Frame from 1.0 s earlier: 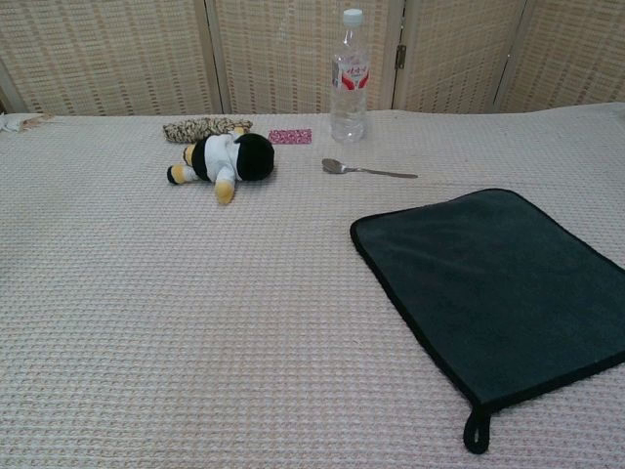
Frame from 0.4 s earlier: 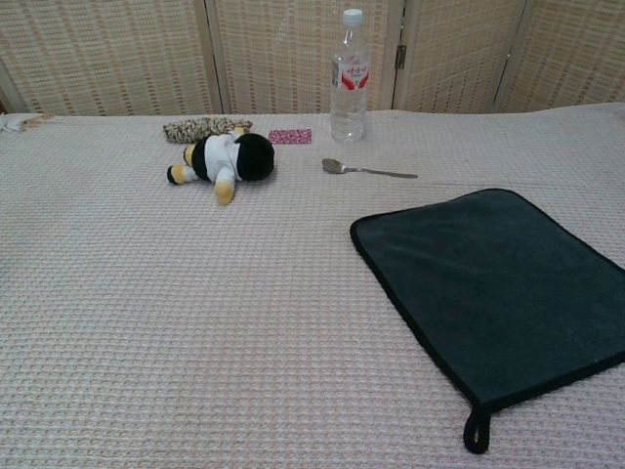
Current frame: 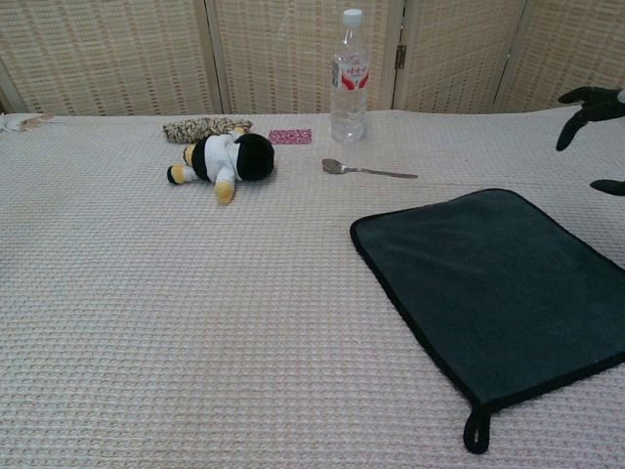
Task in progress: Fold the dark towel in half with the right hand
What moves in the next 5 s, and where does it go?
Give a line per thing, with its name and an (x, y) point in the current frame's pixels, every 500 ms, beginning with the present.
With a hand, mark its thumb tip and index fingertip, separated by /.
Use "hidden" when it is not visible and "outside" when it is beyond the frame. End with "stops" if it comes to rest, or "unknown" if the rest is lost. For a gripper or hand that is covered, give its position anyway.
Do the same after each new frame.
dark green and yellow towel: (500, 291) (500, 291) (500, 291) (500, 291) (502, 292) (511, 303) (524, 318) stops
right robot hand: (592, 185)/(559, 149) (460, 186)/(444, 170) (436, 204)/(424, 191) (442, 214)/(434, 203) (454, 216)/(454, 208) (512, 253)/(511, 244) (591, 320)/(580, 308) (603, 345)/(592, 333) (606, 340)/(580, 315) (622, 313)/(562, 256) (618, 357)/(531, 284)

